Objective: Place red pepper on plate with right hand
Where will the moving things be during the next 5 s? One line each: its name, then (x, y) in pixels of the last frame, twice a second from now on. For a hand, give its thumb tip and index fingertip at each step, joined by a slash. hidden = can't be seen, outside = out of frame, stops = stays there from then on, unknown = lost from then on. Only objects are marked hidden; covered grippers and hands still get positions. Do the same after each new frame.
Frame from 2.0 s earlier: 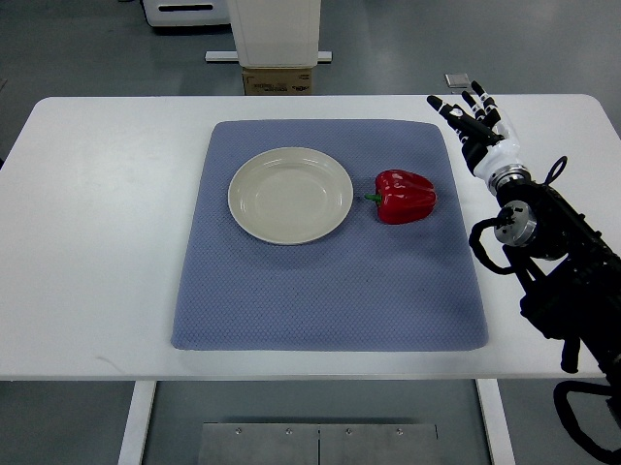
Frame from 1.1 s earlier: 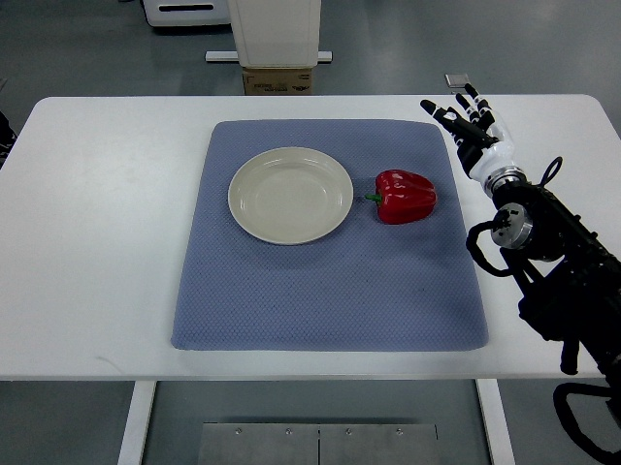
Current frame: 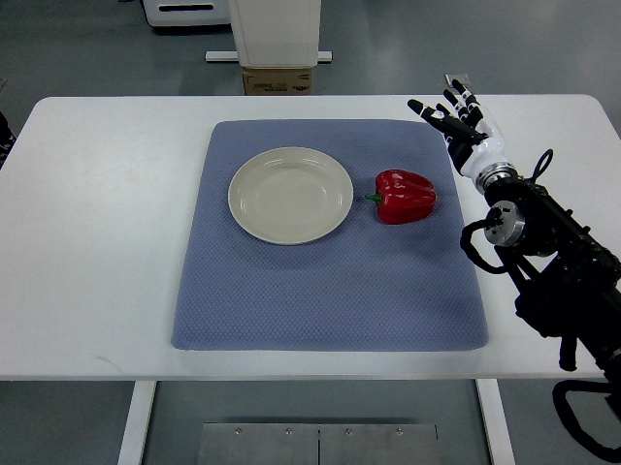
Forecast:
red bell pepper: (404, 197) (404, 197) (404, 197) (404, 197) (404, 197) (404, 197) (404, 197) (404, 197) (404, 197) (403, 195) (396, 169)
right robot hand: (409, 102)/(454, 81) (391, 103)/(435, 75) (392, 99)/(435, 75) (373, 95)/(415, 59) (367, 123)/(395, 62) (362, 164)/(370, 87) (374, 197)/(370, 117) (380, 220)/(369, 142) (392, 225)/(381, 152) (392, 219)/(378, 167) (384, 191)/(372, 141)

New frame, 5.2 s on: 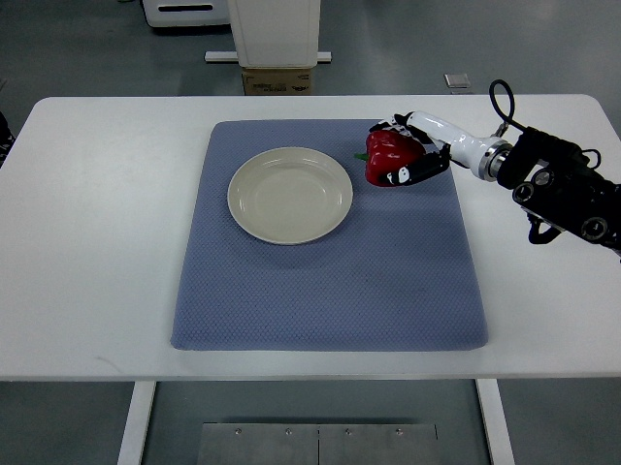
red bell pepper: (393, 158) (362, 160) (332, 162) (311, 169) (304, 183) (297, 197) stops
right robot hand: (380, 179)/(370, 130) (350, 181)/(338, 132) (319, 183)/(307, 134) (298, 190)/(285, 140) (292, 205)/(278, 155) (286, 219)/(271, 169) (288, 199)/(280, 136) (293, 169)/(297, 85) (334, 123)/(370, 54) (390, 93)/(441, 50) (439, 69)/(498, 47)

